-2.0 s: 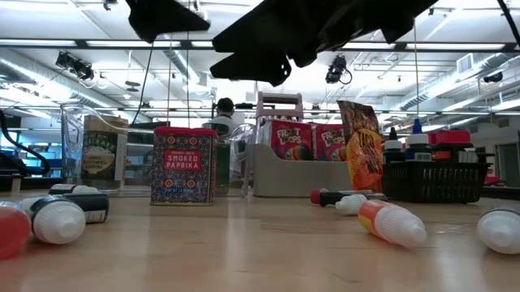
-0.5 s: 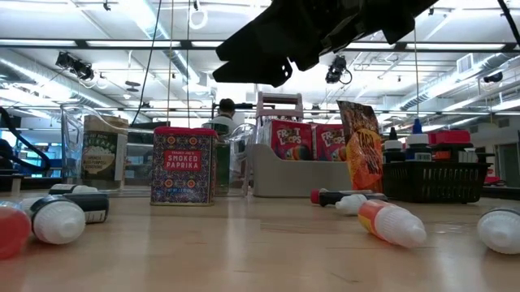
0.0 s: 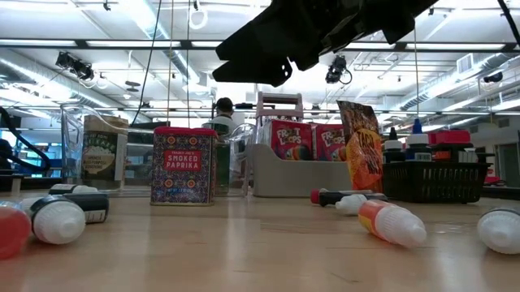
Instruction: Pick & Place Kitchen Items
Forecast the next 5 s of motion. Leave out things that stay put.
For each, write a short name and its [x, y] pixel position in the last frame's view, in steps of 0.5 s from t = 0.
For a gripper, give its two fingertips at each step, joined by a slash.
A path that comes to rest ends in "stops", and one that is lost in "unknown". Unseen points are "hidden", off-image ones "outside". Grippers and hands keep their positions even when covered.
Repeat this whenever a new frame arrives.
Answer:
seasoning jar with white lid: hidden hidden hidden hidden hidden hidden hidden [116, 74] [111, 126] [108, 152] [110, 152]
robot's left gripper: outside outside outside outside outside outside [82, 85]/[75, 76] [120, 65]/[124, 64] [118, 141]/[124, 147] [136, 127]/[142, 131] [175, 57]/[183, 49]
robot's right gripper: [221, 52]/[217, 73] [222, 52]/[217, 74] [221, 51]/[216, 72] [222, 52]/[217, 74] [222, 53]/[217, 74] [221, 51]/[216, 73] [221, 51]/[216, 72] [221, 51]/[216, 72] [221, 50]/[216, 72] [217, 52]/[213, 71] [203, 63]/[208, 79]

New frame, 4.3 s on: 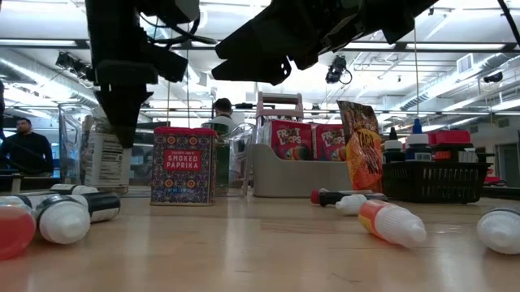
smoked paprika tin: [184, 166] [184, 166] [184, 166] [184, 166] [184, 166] [193, 166] stops
robot's left gripper: [122, 140]/[126, 145] [160, 87]/[168, 85] [189, 14]/outside [189, 23]/[194, 8] [203, 112]/[198, 98] [215, 130]/[215, 120] [217, 124]/[219, 116] [195, 145]/[198, 139] [201, 147]/[211, 137] [200, 147]/[206, 138] [199, 146]/[205, 139]
robot's right gripper: [221, 50]/[216, 71] [205, 58]/[206, 74] [203, 68]/[209, 84] [255, 73]/[253, 88] outside/[334, 17] outside/[351, 14] [360, 7]/[350, 25] stops

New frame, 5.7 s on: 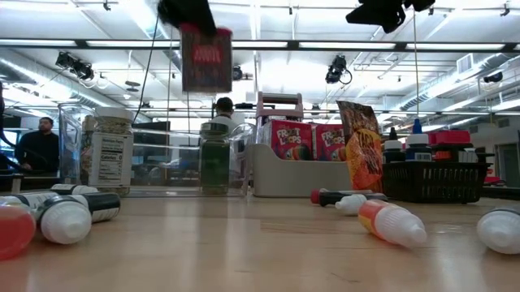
smoked paprika tin: [206, 58] [158, 108] [165, 166] stops
orange taco mix packet: [362, 148] [362, 148] [362, 148] [362, 148] [362, 148] [362, 148] [360, 149] [335, 119] [307, 83] [297, 69] [291, 59]
robot's left gripper: [210, 49]/[215, 36] [164, 89]/[169, 90] [165, 141]/[173, 144] [170, 140]/[178, 142] [209, 85]/[217, 79] [237, 44]/[245, 24] [242, 37]/[251, 15] [255, 41]/[267, 18] [282, 65]/[297, 45] [290, 65]/[304, 49] [291, 61]/[298, 51]
robot's right gripper: [358, 0]/[347, 19] outside/[345, 13] outside/[345, 14] outside/[344, 9] outside [363, 54]/[341, 64] [349, 131]/[341, 129] [320, 98]/[320, 97] [299, 57]/[299, 57] [291, 35]/[291, 35] [287, 28]/[286, 28]

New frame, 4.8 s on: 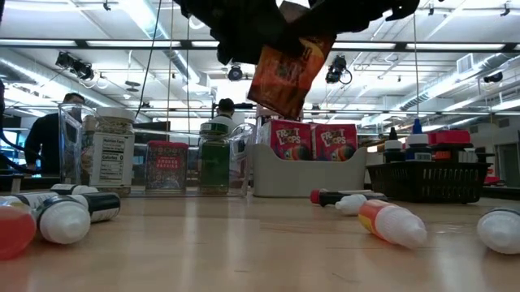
orange taco mix packet: [292, 61] [282, 60] [243, 71] [201, 71] [164, 149] [159, 150] [149, 149] stops
dark bottle with red cap: [342, 197] [342, 197] [342, 197] [342, 197] [342, 197] [342, 197] [342, 197] [342, 197] [342, 197] [343, 190] [354, 153]
robot's left gripper: [289, 65]/[302, 50] [289, 60]/[290, 59] [245, 78]/[246, 78] [206, 68]/[207, 68] [186, 111]/[188, 111] [185, 104]/[191, 104] [183, 45]/[193, 43] [203, 9]/[213, 2] [210, 4]/outside stops
robot's right gripper: [289, 32]/[289, 32] [288, 28]/[286, 29] [295, 59]/[292, 56] [294, 58]/[292, 55] [294, 56]/[290, 54] [294, 56]/[291, 55] [324, 77]/[316, 86] [345, 139]/[337, 144] [332, 186]/[327, 187] [331, 204]/[329, 202] [332, 147]/[331, 149]

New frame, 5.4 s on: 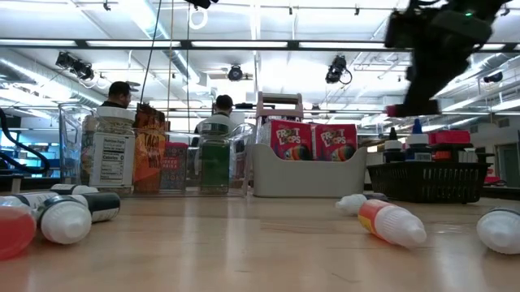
dark bottle with red cap: [413, 109] [461, 141] [439, 152] hidden hidden hidden hidden hidden hidden hidden hidden
robot's left gripper: [210, 5]/outside [210, 7]/[219, 0] [210, 7]/[219, 0] [210, 7]/[219, 0] [210, 7]/[219, 0] [210, 8]/[219, 1] [210, 8]/[219, 2] [210, 7]/[219, 1] [213, 11]/[222, 7] [215, 16]/[224, 14] [216, 17]/[224, 15]
robot's right gripper: [402, 114]/[401, 116] [451, 148]/[448, 147] [434, 142]/[429, 141] [473, 143]/[460, 150] outside outside outside outside outside outside outside

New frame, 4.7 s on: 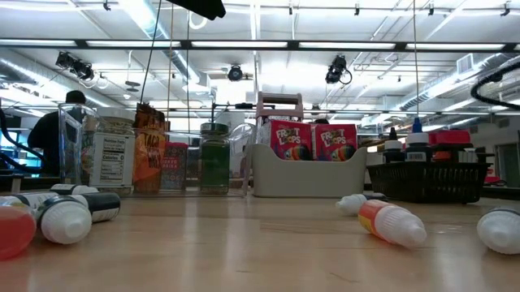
dark bottle with blue cap: hidden [497, 155] [470, 136] [449, 143] [442, 149] hidden hidden hidden hidden hidden hidden
robot's left gripper: [216, 18]/[224, 15] [217, 16]/[226, 13] [220, 20]/[228, 15] [220, 24]/[224, 19] [220, 24]/[222, 19] [227, 17]/[231, 10] [223, 24]/[227, 10] [131, 71]/[129, 62] [81, 146]/[67, 147] [85, 157]/[70, 169] [86, 160]/[75, 172]
robot's right gripper: outside [500, 166]/[501, 169] [467, 144]/[467, 144] [438, 145]/[438, 144] [433, 152]/[433, 150] [434, 135]/[432, 132] [388, 78]/[387, 81] [329, 4]/[324, 15] stops

